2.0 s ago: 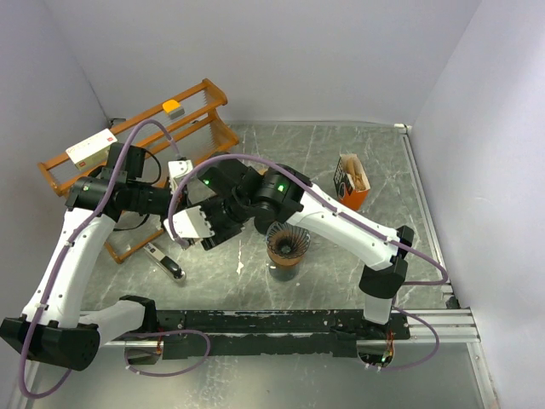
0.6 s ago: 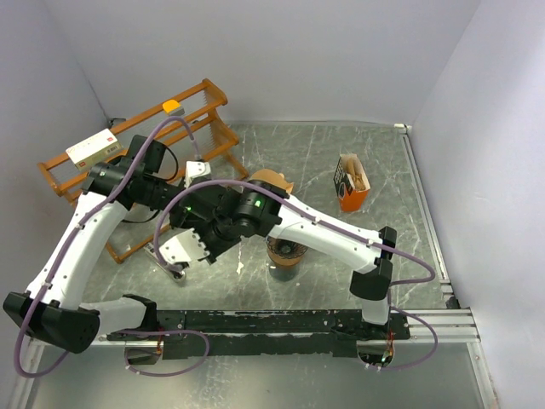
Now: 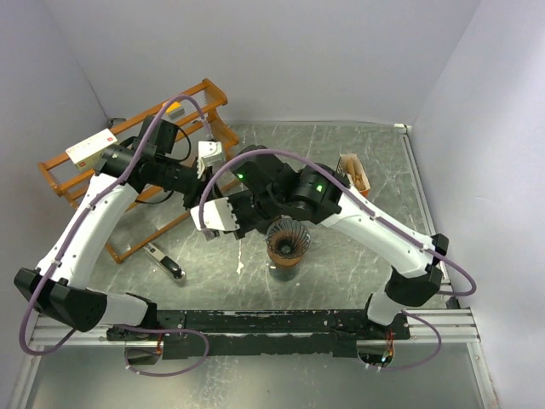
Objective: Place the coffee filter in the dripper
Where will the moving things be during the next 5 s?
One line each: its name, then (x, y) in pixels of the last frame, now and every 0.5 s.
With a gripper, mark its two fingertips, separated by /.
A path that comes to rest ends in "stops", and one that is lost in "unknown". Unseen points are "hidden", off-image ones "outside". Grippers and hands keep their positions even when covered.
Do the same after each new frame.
brown paper coffee filter: hidden hidden (260, 209) (275, 219) (280, 228) (281, 234) stops
robot's left gripper: (226, 202)/(228, 213) (254, 196)/(254, 210) (271, 200)/(270, 213) (283, 207)/(282, 219) (289, 214)/(289, 226) (290, 214)/(290, 227) (293, 210)/(292, 232) (298, 202)/(297, 225) (299, 200)/(298, 224) (298, 192)/(296, 218) (305, 188)/(302, 214)
robot's right gripper: (230, 218)/(229, 216) (250, 215)/(250, 213) (274, 214)/(274, 212) (282, 226)/(282, 224) (285, 236)/(285, 235) (288, 244)/(286, 236) (290, 256)/(288, 243) (293, 264)/(289, 244) (294, 269)/(290, 249) stops

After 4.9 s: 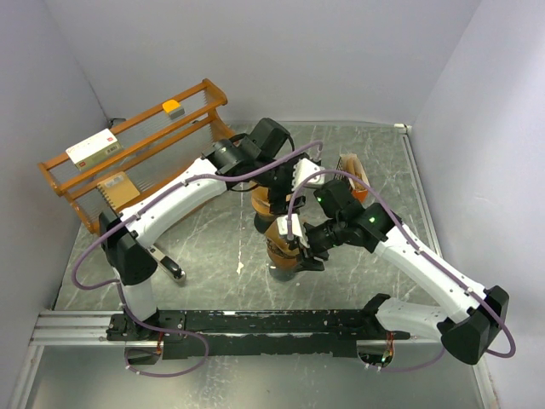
robot's left gripper: (304, 189)/(301, 215) (307, 188)/(303, 212) (303, 186)/(299, 211) (296, 179)/(293, 206) (291, 170)/(290, 201) (262, 155)/(266, 187) (253, 189)/(245, 222) (275, 225)/(257, 252) (281, 244)/(261, 267) (279, 249)/(260, 270) (282, 244)/(261, 268)
robot's right gripper: (293, 270)/(289, 249) (296, 273)/(292, 252) (296, 274)/(291, 254) (293, 274)/(288, 251) (289, 267)/(284, 241) (290, 263)/(284, 234) (301, 235)/(306, 204) (298, 230)/(308, 206) (300, 236)/(310, 216) (297, 237)/(307, 218) (296, 235)/(307, 210)

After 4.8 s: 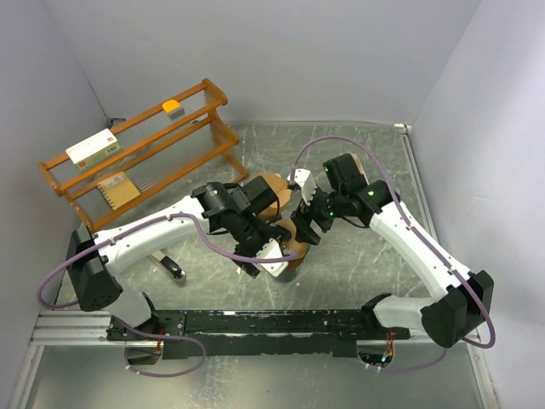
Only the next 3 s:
robot's left gripper: (280, 248)/(259, 271) (283, 235)/(262, 262) (229, 153)/(235, 189) (150, 143)/(181, 157) (134, 166)/(168, 172) (130, 169)/(163, 173) (119, 167)/(154, 171)
robot's right gripper: (296, 239)/(307, 216) (295, 230)/(306, 203) (301, 181)/(322, 156) (342, 141)/(375, 134) (350, 150)/(385, 146) (349, 160)/(383, 154) (361, 156)/(397, 151)

